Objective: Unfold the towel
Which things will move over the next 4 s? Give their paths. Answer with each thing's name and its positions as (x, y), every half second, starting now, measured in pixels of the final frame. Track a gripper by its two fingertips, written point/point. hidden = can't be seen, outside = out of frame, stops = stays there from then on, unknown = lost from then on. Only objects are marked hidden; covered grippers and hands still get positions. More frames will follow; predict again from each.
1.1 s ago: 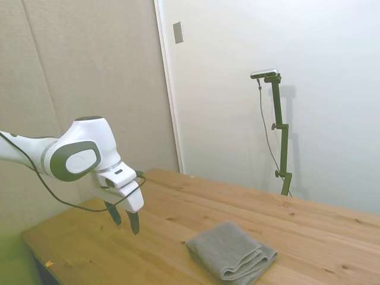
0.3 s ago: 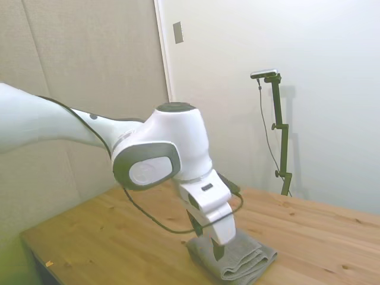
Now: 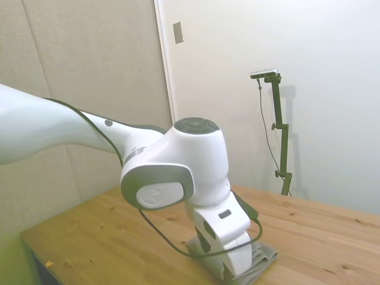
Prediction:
gray towel: (231, 254) (231, 254) (231, 254) (231, 254) (231, 254) (231, 254) (229, 248) (217, 241) (211, 241)
gripper: (230, 281)/(210, 253) outside/(219, 257) (229, 282)/(209, 255) (231, 283)/(211, 255) (229, 279)/(215, 261) (228, 270)/(224, 266) (220, 216)/(220, 216) (178, 196)/(178, 196) (162, 214)/(162, 214)

